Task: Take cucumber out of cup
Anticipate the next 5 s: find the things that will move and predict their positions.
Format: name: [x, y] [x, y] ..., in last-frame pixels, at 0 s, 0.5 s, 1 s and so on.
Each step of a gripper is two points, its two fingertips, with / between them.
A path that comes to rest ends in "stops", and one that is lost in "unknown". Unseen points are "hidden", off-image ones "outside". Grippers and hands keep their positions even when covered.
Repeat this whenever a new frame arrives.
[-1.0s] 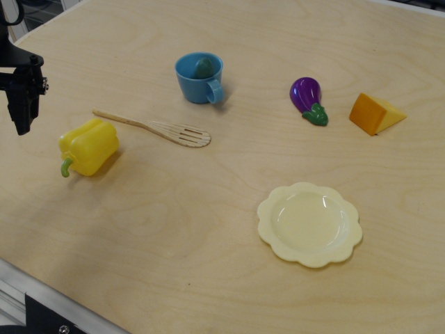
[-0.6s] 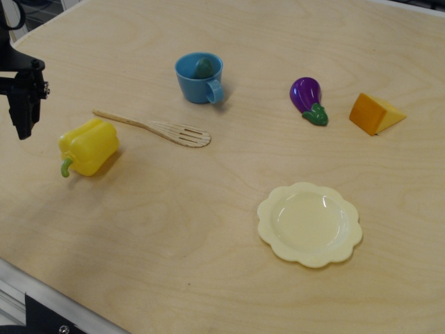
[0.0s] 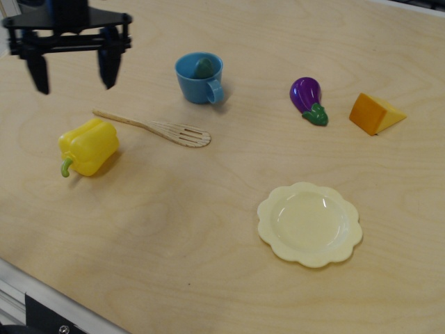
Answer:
green toy cucumber: [200, 76] [200, 76] [200, 76] [200, 76] [200, 76] [203, 73] [204, 71] [201, 50] [197, 28] [203, 77] [188, 138]
black robot gripper: [45, 93]/[109, 88] [130, 63]/[178, 44] [170, 45]/[212, 19] [182, 67]/[223, 43] [191, 80]/[230, 59] [198, 81]/[227, 64] [202, 76]/[222, 66] [197, 55]/[220, 46] [191, 33]/[216, 23] [193, 84]/[225, 76] [175, 148]/[209, 142]

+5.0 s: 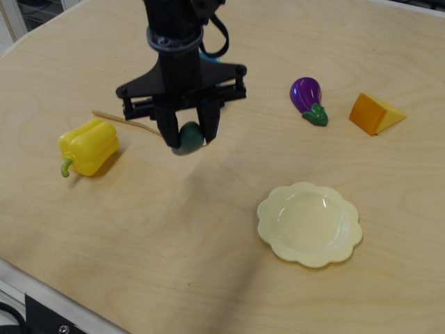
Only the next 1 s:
green toy cucumber: [188, 138] [166, 182] [149, 204]
black robot gripper: [175, 148]/[209, 142] [151, 194]/[186, 189] [135, 219]/[169, 214]

